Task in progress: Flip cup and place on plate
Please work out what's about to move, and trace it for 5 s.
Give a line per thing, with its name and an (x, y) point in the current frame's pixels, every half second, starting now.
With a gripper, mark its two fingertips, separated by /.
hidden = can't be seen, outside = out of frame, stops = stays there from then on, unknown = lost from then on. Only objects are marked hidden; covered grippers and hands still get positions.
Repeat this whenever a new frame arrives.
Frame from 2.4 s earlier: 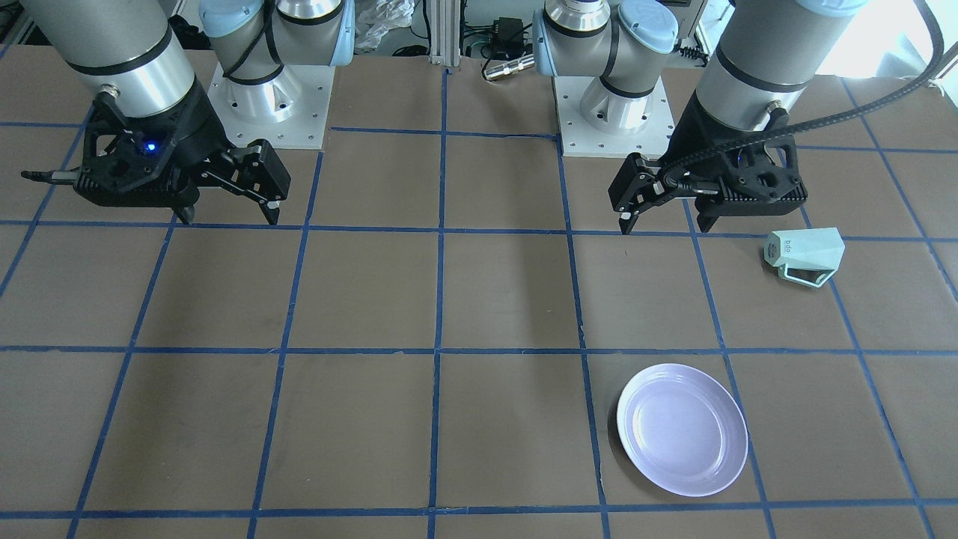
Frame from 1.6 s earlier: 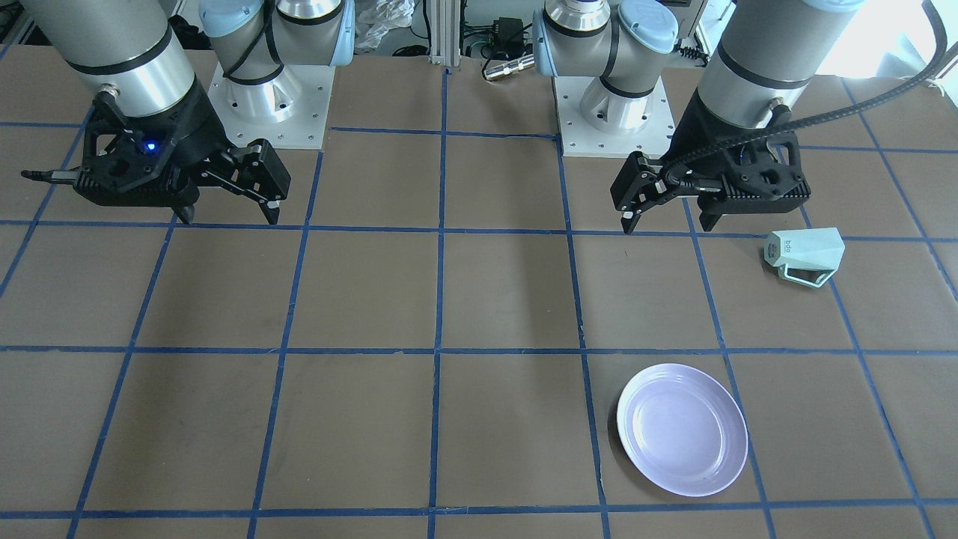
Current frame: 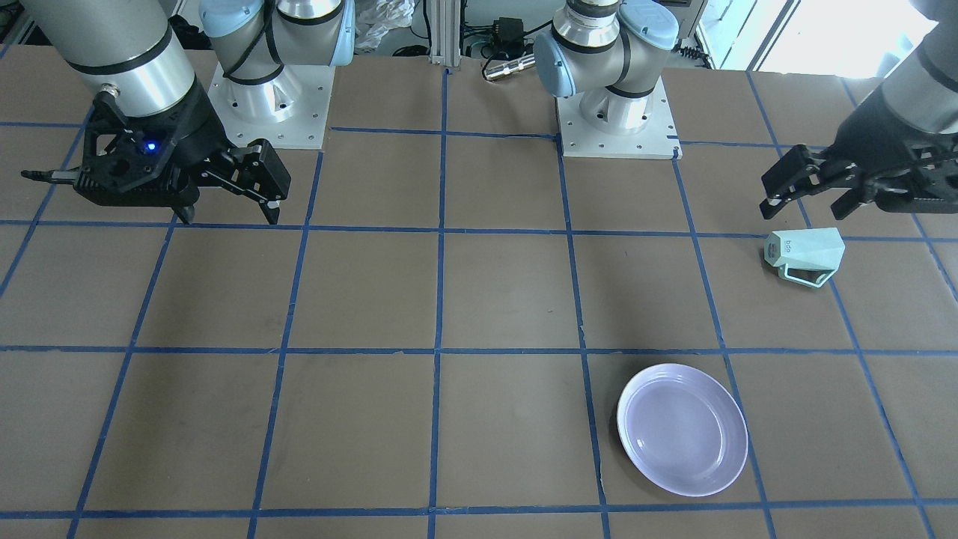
robot's left gripper: (828, 216)/(762, 215) (902, 211)/(846, 208) (916, 225)/(874, 217) (906, 245)/(875, 230) (880, 257)/(860, 239) (841, 250)/(834, 229) (816, 243)/(815, 226) (810, 231)/(810, 229) (822, 226)/(822, 224) (834, 223)/(833, 221) (814, 237)/(813, 235)

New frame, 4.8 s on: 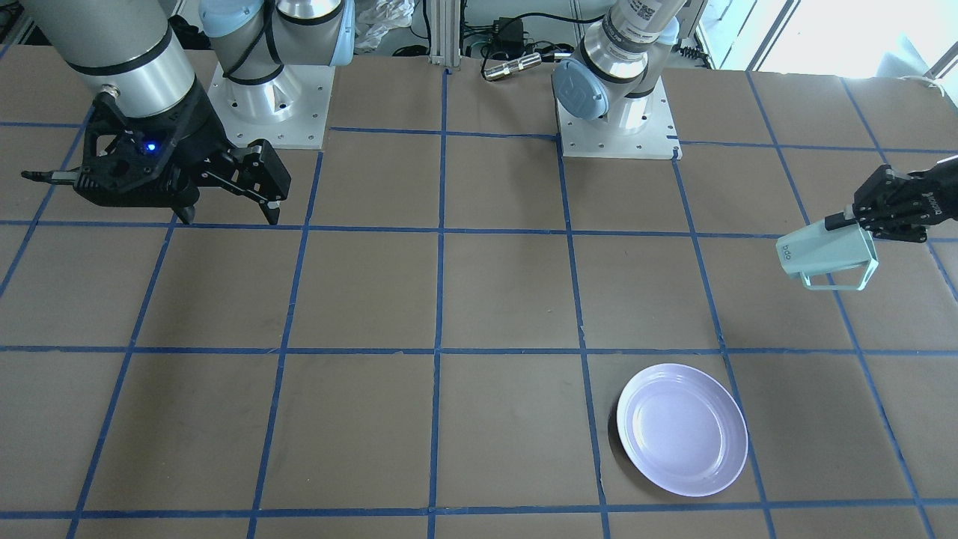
mint green faceted cup: (826, 253) (794, 293) (763, 334) (735, 373) (714, 401) (706, 408) (697, 416) stops
robot's left gripper: (826, 228)/(824, 227) (802, 253)/(800, 252) (750, 300)/(747, 299) (713, 345)/(711, 344) (697, 374)/(694, 373) (679, 391)/(676, 390) (675, 399)/(665, 393) (701, 402)/(653, 377) (725, 360)/(661, 331) (719, 289)/(650, 273) (697, 235)/(626, 231)

